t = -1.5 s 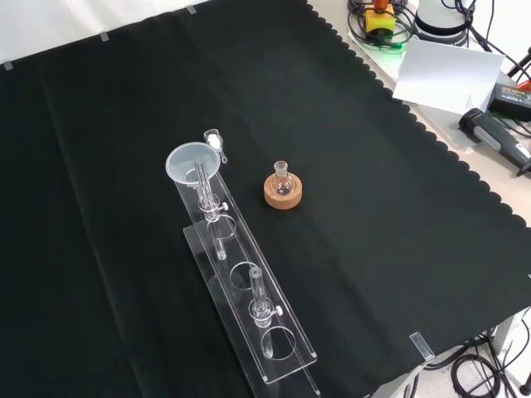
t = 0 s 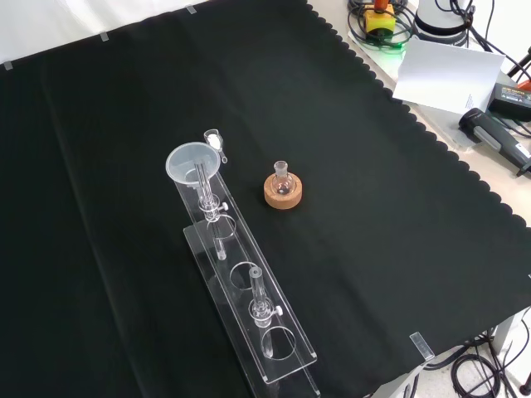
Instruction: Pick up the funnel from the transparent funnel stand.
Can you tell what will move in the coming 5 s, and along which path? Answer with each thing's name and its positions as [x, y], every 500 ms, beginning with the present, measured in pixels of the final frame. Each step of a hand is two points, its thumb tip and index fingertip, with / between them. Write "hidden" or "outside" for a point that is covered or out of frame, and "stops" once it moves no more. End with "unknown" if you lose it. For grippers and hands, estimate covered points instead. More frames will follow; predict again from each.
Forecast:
white five-fingered robot hand: outside [245, 19]/[191, 11] [238, 40]/[176, 30] [235, 68]/[164, 57] [238, 90]/[160, 83] [248, 111]/[162, 109] [262, 130]/[172, 133] [263, 145]/[171, 151] [256, 157]/[165, 165] [251, 167]/[162, 178] [246, 172]/[158, 183]

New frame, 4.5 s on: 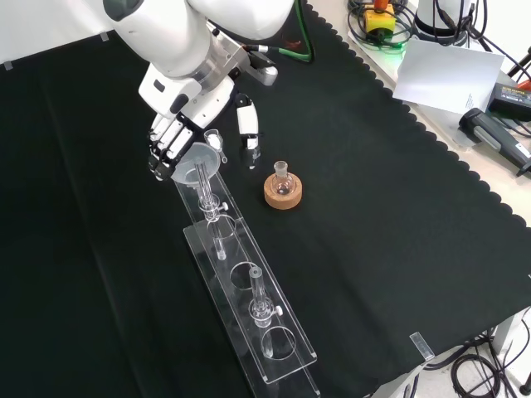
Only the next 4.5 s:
translucent plastic funnel: [194, 168] [194, 168] [194, 168] [194, 168] [197, 169] [203, 163] [206, 144] [215, 121] [230, 102] [242, 85]
white five-fingered robot hand: [251, 167]/[162, 178] [246, 172]/[158, 183] [240, 172]/[154, 184] [238, 176]/[153, 189] [236, 179]/[161, 195] [232, 173]/[171, 184] [230, 156]/[171, 161] [237, 137]/[180, 138] [253, 120]/[195, 117] [264, 104]/[207, 99]

